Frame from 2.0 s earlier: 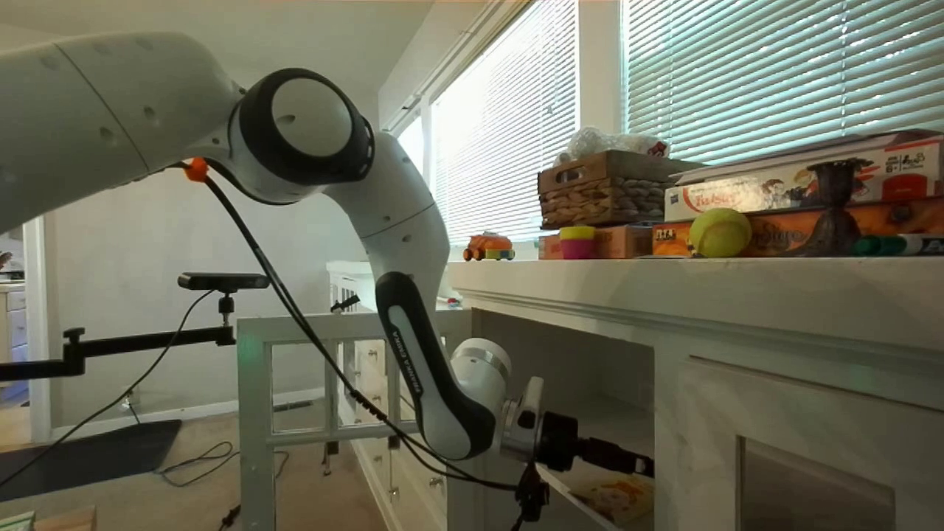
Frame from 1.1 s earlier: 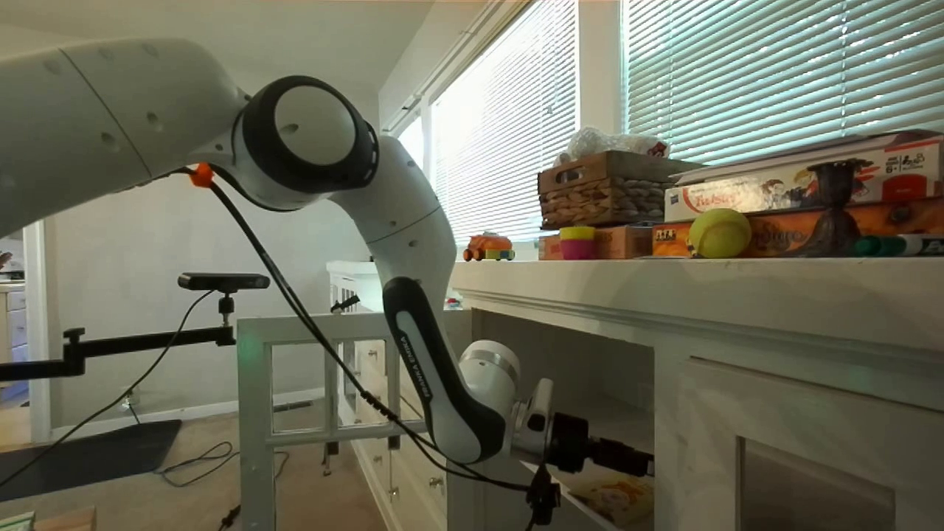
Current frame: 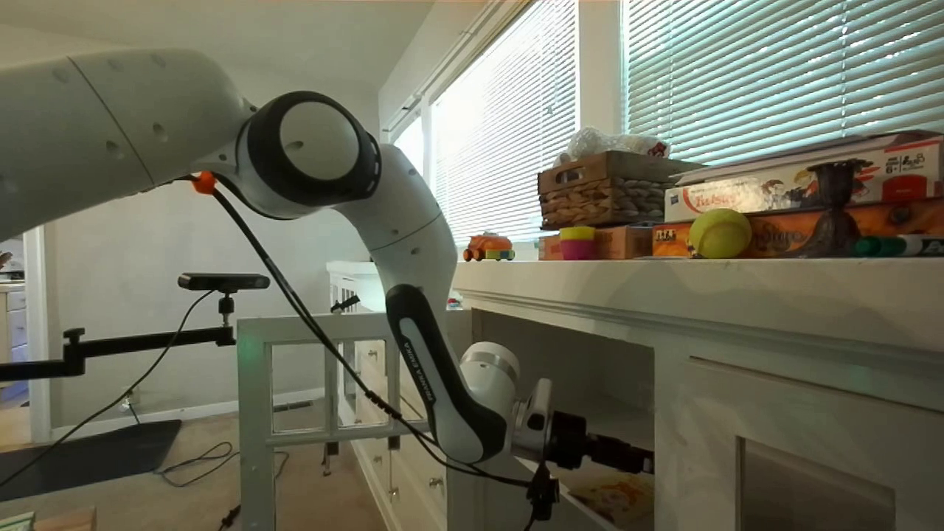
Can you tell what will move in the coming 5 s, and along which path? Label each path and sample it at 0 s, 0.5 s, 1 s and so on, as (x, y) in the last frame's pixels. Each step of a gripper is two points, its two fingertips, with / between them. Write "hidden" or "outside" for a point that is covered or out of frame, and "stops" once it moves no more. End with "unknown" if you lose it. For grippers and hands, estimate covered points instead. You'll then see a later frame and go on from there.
flat wooden animal cutout: hidden hidden hidden hidden hidden hidden hidden hidden hidden (661, 465) (621, 468)
gripper: (666, 467)/(651, 457) (668, 466)/(653, 456) (671, 467)/(656, 456) (676, 470)/(661, 458) (681, 473)/(666, 461) (686, 474)/(671, 462) (691, 474)/(679, 466) (691, 472)/(685, 468) (680, 463)/(677, 461) (662, 451)/(659, 449) (622, 450)/(619, 450)

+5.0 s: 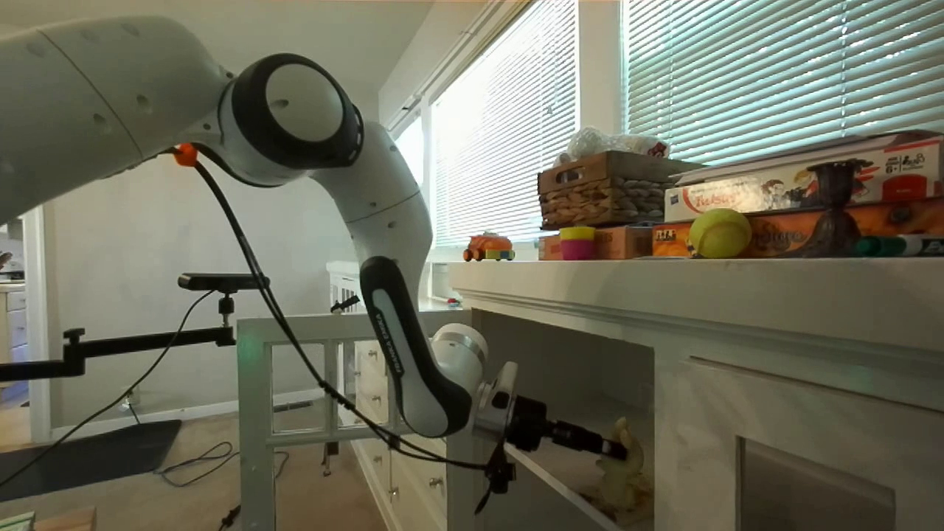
flat wooden animal cutout: (621, 468) (568, 447) (527, 406) (469, 342) (453, 320) (454, 297) (474, 270) (501, 242) (528, 215) (578, 176) (661, 117)
gripper: (622, 450)/(619, 450) (570, 437)/(566, 438) (530, 402)/(525, 404) (470, 339)/(465, 342) (453, 314)/(447, 317) (457, 295)/(452, 298) (453, 268)/(448, 272) (469, 248)/(464, 252) (516, 213)/(511, 218) (572, 173)/(567, 180) (659, 106)/(654, 117)

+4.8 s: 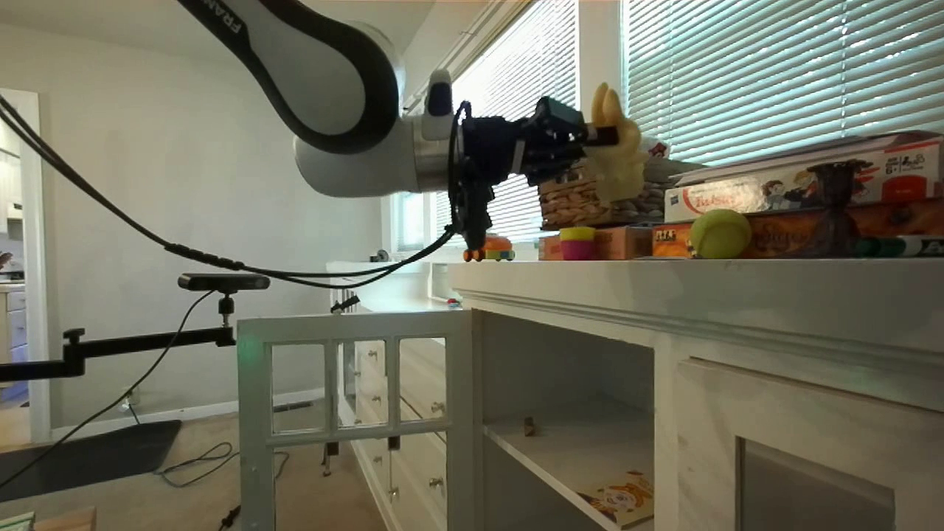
flat wooden animal cutout: (614, 148) (732, 72) (829, 15) (842, 20) (932, 3) hidden hidden hidden hidden hidden hidden
gripper: (614, 137)/(609, 146) (725, 61)/(721, 75) outside/(803, 4) outside/(809, 13) outside outside outside outside outside outside outside

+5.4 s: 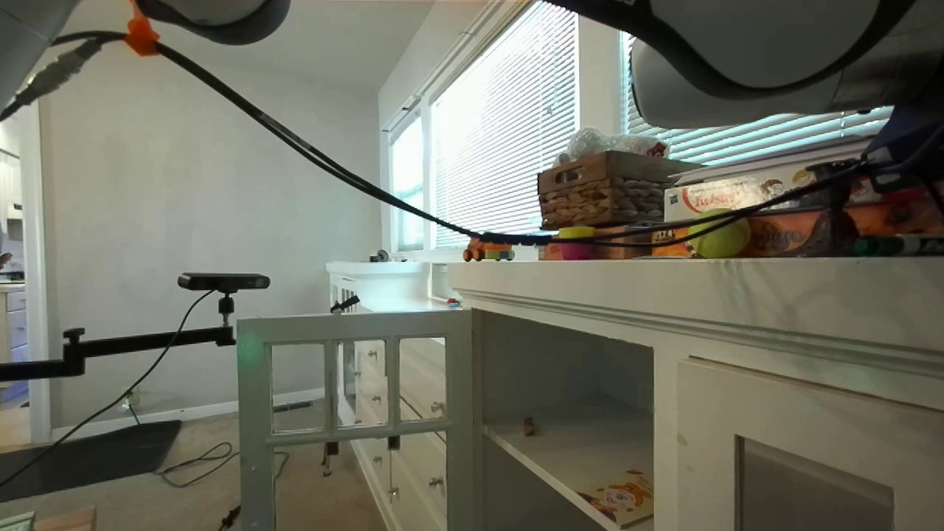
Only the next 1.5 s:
gripper: outside outside outside/(820, 61) (751, 32)/(682, 94)

